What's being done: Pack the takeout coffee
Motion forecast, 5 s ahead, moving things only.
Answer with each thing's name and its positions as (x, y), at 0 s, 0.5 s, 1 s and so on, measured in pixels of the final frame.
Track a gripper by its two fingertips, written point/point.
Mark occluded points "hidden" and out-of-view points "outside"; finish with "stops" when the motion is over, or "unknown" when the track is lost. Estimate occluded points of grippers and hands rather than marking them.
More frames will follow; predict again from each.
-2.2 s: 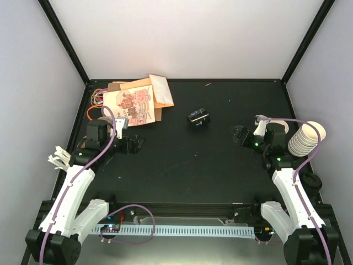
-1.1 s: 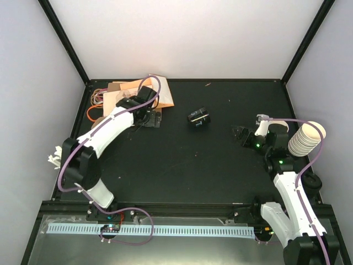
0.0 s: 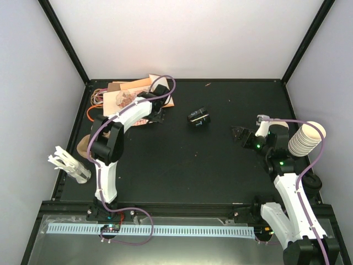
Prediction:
printed paper bag with orange handles: (129, 107) (129, 107) (127, 107) (122, 107) (121, 107) (121, 107) (120, 106) (125, 92) (139, 78) (165, 81) (178, 86)
left gripper: (163, 115)/(158, 123) (162, 115)/(155, 122) (159, 114)/(150, 121) (156, 113)/(147, 120) (155, 114)/(146, 120) (153, 116)/(145, 121) (150, 116)/(143, 121) (148, 106)/(145, 110) (145, 95)/(144, 98) (152, 101)/(152, 103) (161, 108)/(161, 110)
right gripper: (231, 127)/(233, 139) (231, 127)/(233, 139) (231, 127)/(233, 139) (231, 127)/(233, 139) (231, 127)/(233, 139) (231, 127)/(233, 139) (231, 127)/(233, 139) (231, 127)/(233, 139) (230, 126)/(233, 138) (226, 126)/(226, 132) (231, 121)/(225, 127)

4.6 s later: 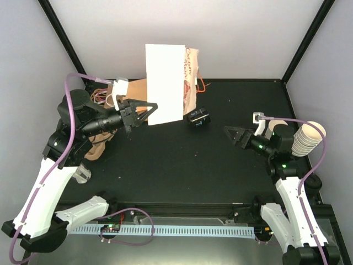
printed paper bag with orange handles: (172, 84) (181, 87) (181, 90) (182, 92) (184, 94) (183, 98) (180, 115) (209, 114) (211, 119) (181, 142) (174, 151)
left gripper: (157, 105)/(157, 107) (162, 109)/(162, 111) (161, 113)/(161, 115) (159, 117)/(159, 119) (158, 120)/(158, 122) (157, 123)/(157, 125) (155, 121)/(154, 135) (144, 116)/(151, 132) (135, 114)/(151, 126) (134, 114)/(151, 128) (135, 117)/(150, 133)
right gripper: (225, 126)/(224, 130) (233, 119)/(225, 126) (231, 105)/(226, 111) (229, 90)/(226, 95) (223, 92)/(222, 97) (222, 93)/(221, 96) (222, 94)/(221, 97) (224, 95)/(223, 98) (216, 98)/(215, 101) (200, 105)/(199, 108) (187, 117)/(186, 119)

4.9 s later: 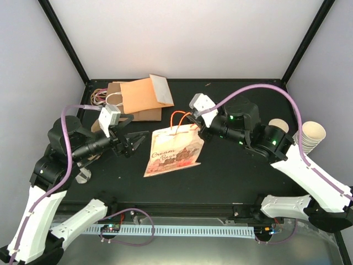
printed paper bag with orange handles: (174, 150) (175, 158) (174, 159) (173, 159) (174, 161) (174, 160) (170, 155) (175, 142) (181, 127) (183, 127) (184, 127)
left gripper: (133, 116)/(149, 132) (142, 119)/(155, 135) (150, 125)/(162, 141) (156, 133)/(168, 147) (158, 144)/(167, 157) (158, 146)/(163, 153) (157, 146)/(159, 149) (158, 142)/(158, 144) (158, 134)/(158, 136) (160, 135)/(160, 137) (157, 133)/(157, 134)
right gripper: (188, 114)/(188, 116) (180, 135)/(179, 138) (176, 141)/(175, 144) (174, 142)/(173, 145) (174, 142)/(173, 145) (172, 142)/(172, 145) (177, 138)/(175, 146) (191, 136)/(187, 146) (191, 140)/(189, 143) (197, 137)/(195, 139) (202, 140)/(201, 142)

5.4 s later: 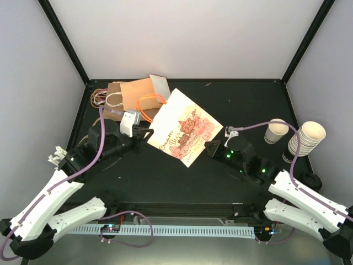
printed paper bag with orange handles: (184, 128) (183, 131) (183, 134) (183, 139) (183, 145) (184, 148) (185, 150) (185, 151) (186, 153) (185, 152) (184, 149)
left gripper: (154, 130)/(154, 132) (148, 130)/(148, 132) (145, 130)/(146, 134) (146, 127)/(146, 132) (145, 128)/(145, 131) (144, 129)/(144, 132) (144, 131)/(144, 135) (145, 136)/(145, 139) (146, 139)/(145, 141) (144, 138)/(144, 140) (140, 135)/(140, 137)
right gripper: (205, 143)/(205, 145) (207, 146)/(207, 148) (208, 147)/(208, 149) (209, 148)/(208, 150) (208, 151)/(208, 153) (209, 154)/(209, 156) (210, 155)/(209, 157) (210, 155)/(209, 157) (210, 155)/(209, 157) (210, 154)/(210, 156) (212, 151)/(212, 154)

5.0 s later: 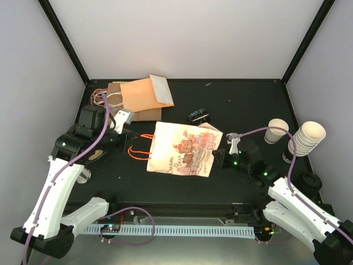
printed paper bag with orange handles: (184, 149) (179, 150) (166, 139) (166, 146) (175, 149) (175, 148) (178, 160) (179, 166) (176, 163) (168, 154) (162, 148)
left gripper: (140, 135)/(140, 136) (134, 132)/(134, 134) (137, 126)/(137, 128) (148, 126)/(148, 129) (155, 128)/(155, 129) (156, 127)/(156, 129) (156, 124)/(156, 126) (154, 132)/(155, 136) (151, 140)/(152, 144) (144, 130)/(144, 134) (140, 118)/(139, 121)
right gripper: (212, 151)/(212, 153) (209, 153)/(209, 156) (207, 155)/(208, 158) (197, 150)/(196, 155) (190, 135)/(180, 147) (171, 142)/(167, 154) (168, 147)/(168, 153) (171, 146)/(173, 150) (171, 144)/(172, 148) (180, 139)/(181, 142) (192, 135)/(193, 139)

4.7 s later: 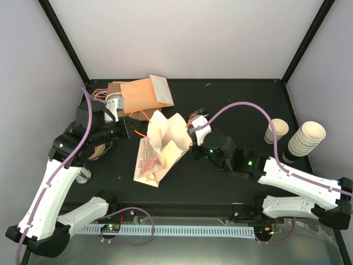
printed paper bag with orange handles: (162, 148) (162, 148) (160, 146) (159, 139) (165, 142) (164, 145) (163, 147) (162, 148) (159, 148) (152, 143) (158, 143)
left gripper: (140, 121)/(138, 124) (141, 114)/(140, 118) (142, 107)/(141, 111) (145, 106)/(144, 110) (158, 111)/(157, 114) (162, 114)/(161, 117) (160, 116)/(159, 118) (161, 117)/(160, 119) (163, 116)/(162, 118) (163, 114)/(162, 117) (161, 113)/(160, 115)
right gripper: (190, 134)/(190, 137) (195, 136)/(195, 140) (198, 138)/(199, 142) (196, 141)/(196, 145) (200, 142)/(192, 152) (205, 130)/(194, 141) (185, 118)/(180, 123) (170, 126)/(169, 130) (168, 139)/(168, 146) (175, 145)/(178, 153) (184, 150)/(187, 159)

